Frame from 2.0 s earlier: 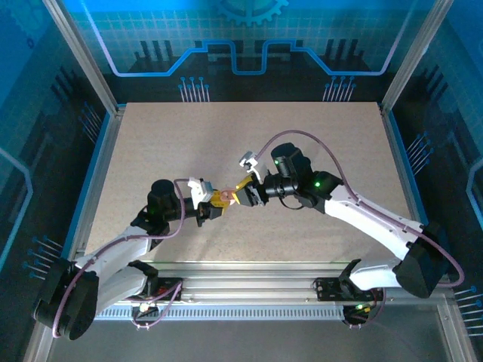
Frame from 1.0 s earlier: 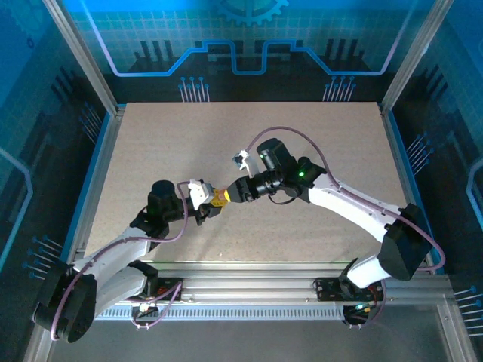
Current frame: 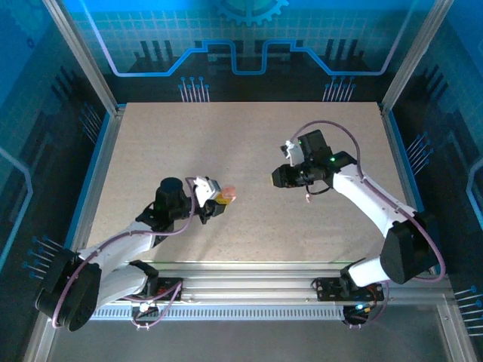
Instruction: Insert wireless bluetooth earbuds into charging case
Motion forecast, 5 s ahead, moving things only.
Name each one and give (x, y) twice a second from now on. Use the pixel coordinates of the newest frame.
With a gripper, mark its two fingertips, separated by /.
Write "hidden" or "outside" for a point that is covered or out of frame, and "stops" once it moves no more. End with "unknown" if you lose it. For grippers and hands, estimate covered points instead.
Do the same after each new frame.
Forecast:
pink earbud charging case: (228, 193) (230, 194) (231, 196) (232, 196) (232, 196) (236, 196) (243, 195) (253, 193) (263, 192) (268, 186) (269, 182)
robot's left gripper: (227, 194)/(230, 199) (231, 197)/(233, 202) (231, 197)/(233, 201) (230, 197)/(233, 202) (231, 197)/(233, 202) (231, 196)/(234, 201) (243, 198)/(245, 203) (258, 197)/(260, 201) (264, 194)/(266, 198) (267, 188)/(270, 192) (269, 184)/(271, 187)
robot's right gripper: (274, 179)/(280, 179) (297, 183)/(305, 184) (301, 189)/(309, 189) (304, 196)/(312, 195) (305, 196)/(311, 195) (306, 196)/(311, 196) (308, 193)/(312, 193) (302, 192)/(306, 192) (292, 186)/(295, 186) (283, 178)/(287, 178) (278, 176)/(281, 175)

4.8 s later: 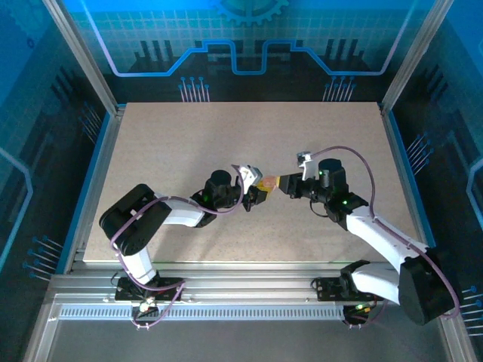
robot's right gripper: (279, 177)/(282, 177) (277, 174)/(280, 174) (274, 172)/(277, 172) (273, 172)/(276, 172) (273, 172)/(276, 172) (273, 173)/(277, 173) (273, 174)/(277, 173) (271, 175)/(274, 174) stops

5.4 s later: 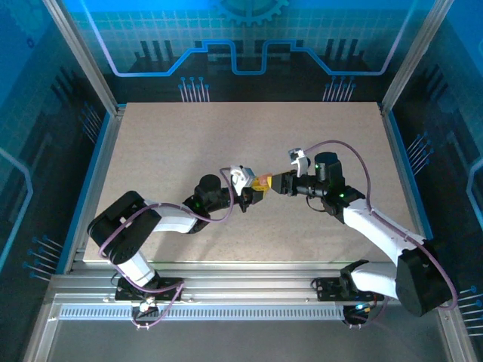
pink earbud charging case: (264, 180) (264, 180) (264, 179) (260, 177) (250, 173) (228, 171) (214, 175) (208, 180) stops
robot's left gripper: (266, 182)/(268, 186) (266, 181)/(268, 186) (266, 181)/(268, 185) (265, 181)/(268, 185) (255, 176)/(258, 179) (226, 172)/(230, 174) (208, 180)/(212, 182) (207, 182)/(211, 184) (207, 183)/(212, 185) (206, 182)/(211, 184) (203, 183)/(208, 185)
robot's right gripper: (269, 177)/(275, 176) (268, 177)/(275, 176) (268, 177)/(275, 176) (269, 178)/(276, 176) (281, 193)/(290, 194) (261, 204)/(269, 203) (250, 213)/(258, 211) (256, 218)/(264, 215) (264, 223)/(272, 220) (264, 220)/(270, 213) (266, 221)/(270, 214)

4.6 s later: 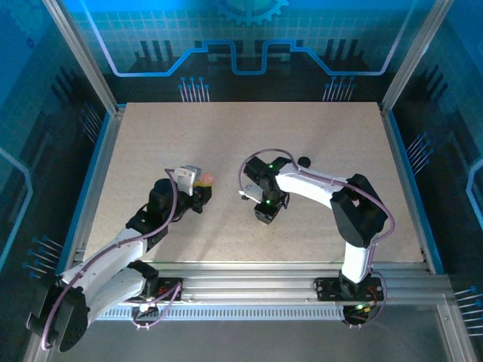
pink earbud charging case: (207, 179) (205, 180) (203, 180) (203, 180) (203, 180) (203, 180) (203, 180) (205, 180) (216, 186) (236, 189) (245, 190)
robot's left gripper: (205, 182)/(210, 184) (203, 183)/(207, 185) (202, 183)/(207, 185) (202, 183)/(206, 185) (202, 183)/(207, 186) (202, 183)/(207, 186) (202, 183)/(206, 186) (203, 184)/(207, 186) (215, 189)/(219, 191) (239, 194)/(242, 197) (247, 191)/(250, 194)
robot's right gripper: (265, 219)/(271, 211) (265, 221)/(270, 213) (268, 215)/(273, 209) (269, 204)/(276, 199) (269, 210)/(277, 205) (271, 212)/(277, 208) (273, 211)/(277, 208) (273, 209)/(277, 207) (270, 198)/(274, 197) (262, 185)/(266, 184) (253, 176)/(257, 176)

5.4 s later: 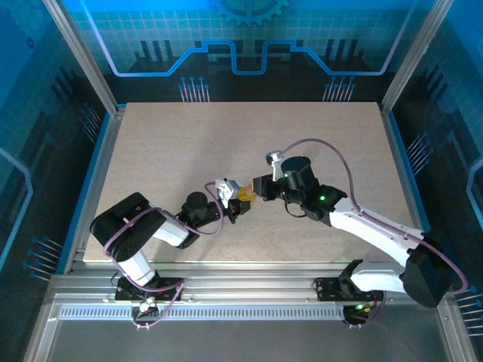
pink earbud charging case: (249, 189) (249, 187) (249, 185) (249, 184) (249, 184) (250, 189) (249, 199) (248, 204) (247, 205) (248, 208) (248, 209)
pink wireless earbud: hidden hidden hidden hidden hidden (254, 189) (253, 200) (252, 205) (251, 207) hidden hidden
robot's left gripper: (252, 192)/(255, 195) (251, 187)/(254, 190) (250, 184)/(253, 188) (250, 185)/(253, 189) (249, 185)/(252, 189) (252, 189)/(254, 194) (249, 200)/(251, 206) (248, 205)/(249, 211) stops
robot's right gripper: (254, 179)/(258, 179) (253, 180)/(257, 179) (253, 179)/(257, 179) (250, 181)/(258, 180) (250, 183)/(261, 180) (271, 181)/(281, 173) (271, 210)/(274, 195) (261, 212)/(261, 196) (254, 214)/(253, 200) (261, 213)/(260, 199) (255, 209)/(253, 199)

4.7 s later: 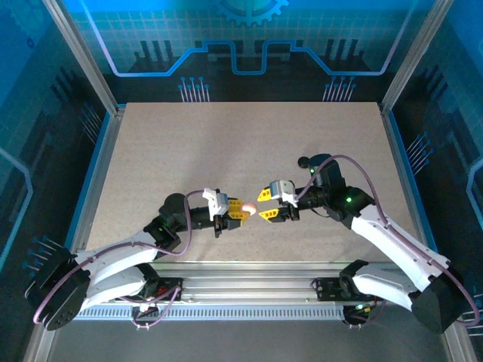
pink earbud charging case: (248, 209) (248, 209) (257, 203) (267, 197) (277, 192) (283, 194) (285, 194) stops
robot's left gripper: (248, 207)/(249, 212) (248, 208)/(249, 214) (248, 208)/(249, 214) (245, 196)/(251, 216) (222, 178)/(242, 195) (210, 178)/(233, 189) (208, 179)/(232, 189) (193, 173)/(217, 179) (156, 174)/(183, 171) (141, 189)/(168, 184) (150, 175)/(177, 173)
robot's right gripper: (260, 211)/(259, 199) (253, 209)/(252, 201) (252, 212)/(251, 203) (256, 205)/(256, 202) (280, 191)/(282, 188) (286, 194)/(289, 193) (286, 192)/(290, 190) (289, 190)/(298, 188) (304, 177)/(316, 175) (317, 184)/(342, 183) (326, 176)/(352, 176)

